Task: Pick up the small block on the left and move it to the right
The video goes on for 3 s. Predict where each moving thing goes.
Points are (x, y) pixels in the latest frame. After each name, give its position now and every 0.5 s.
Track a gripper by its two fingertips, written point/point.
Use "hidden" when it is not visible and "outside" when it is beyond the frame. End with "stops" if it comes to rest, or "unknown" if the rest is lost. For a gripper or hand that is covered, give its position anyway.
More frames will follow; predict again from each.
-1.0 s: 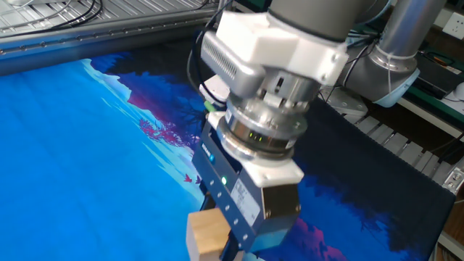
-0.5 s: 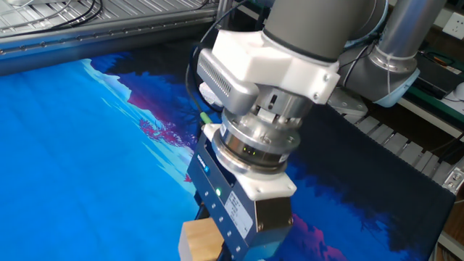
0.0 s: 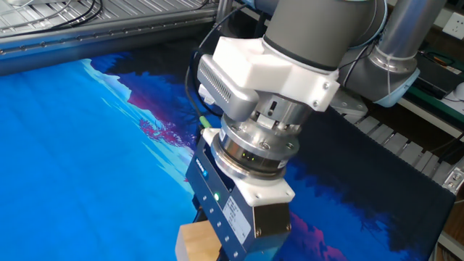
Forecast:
small wooden block: (198, 252) (199, 259) (199, 260) (198, 258) (200, 258) (205, 260) (205, 260)
gripper: (207, 251)/(205, 246) outside/(195, 242) outside/(194, 246) outside/(190, 237) outside/(188, 224) (204, 233)/(193, 215) (181, 183)/(174, 170)

